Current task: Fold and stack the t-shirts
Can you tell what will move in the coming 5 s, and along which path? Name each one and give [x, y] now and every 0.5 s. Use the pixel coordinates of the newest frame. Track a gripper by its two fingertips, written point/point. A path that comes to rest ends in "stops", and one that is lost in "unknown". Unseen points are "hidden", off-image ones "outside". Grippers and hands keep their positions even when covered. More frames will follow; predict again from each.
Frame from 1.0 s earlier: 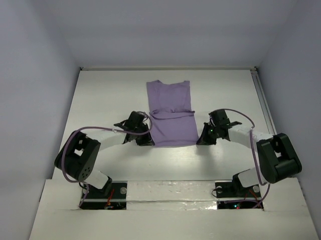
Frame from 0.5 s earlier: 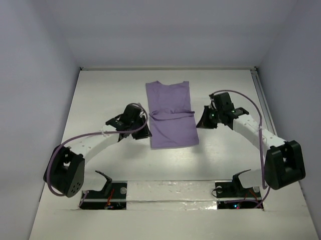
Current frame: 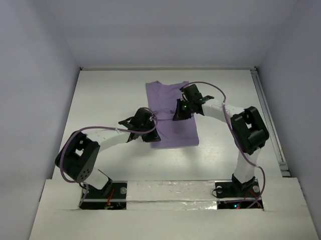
robot's left gripper: [159, 139]/[161, 139] [156, 144]/[157, 143] [153, 145]/[154, 144] [151, 141]/[153, 140] [145, 150]/[152, 147] [150, 147]/[156, 144] [148, 150]/[154, 147] [150, 148]/[153, 147] [151, 147]/[152, 147] [146, 145]/[147, 144] [150, 91]/[151, 91]
robot's right gripper: [173, 120]/[173, 120] [170, 120]/[170, 120] [166, 92]/[166, 92] [161, 119]/[161, 119] [152, 109]/[152, 109] [171, 111]/[175, 112] [196, 146]/[203, 148] [194, 145]/[196, 146] [195, 144]/[195, 144] [199, 146]/[199, 146] [198, 98]/[198, 98]

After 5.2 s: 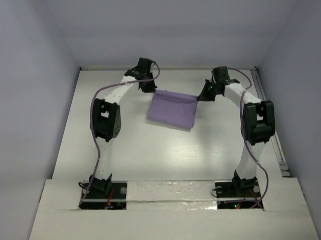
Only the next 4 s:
purple t-shirt: [173, 110] [172, 109] [171, 110] [168, 115] stops
robot's left gripper: [154, 91]/[155, 91] [146, 91]/[155, 88] [160, 106]/[163, 106] [151, 127]/[155, 126] [156, 104]/[161, 103] [150, 103]/[154, 101] [143, 102]/[146, 100] [138, 82]/[143, 81] [100, 78]/[119, 74]
robot's right gripper: [199, 99]/[199, 99] [197, 98]/[204, 101] [180, 119]/[180, 119] [186, 127]/[186, 127] [180, 106]/[180, 106] [182, 105]/[182, 105] [181, 103]/[181, 103] [192, 91]/[192, 91] [225, 87]/[238, 91]

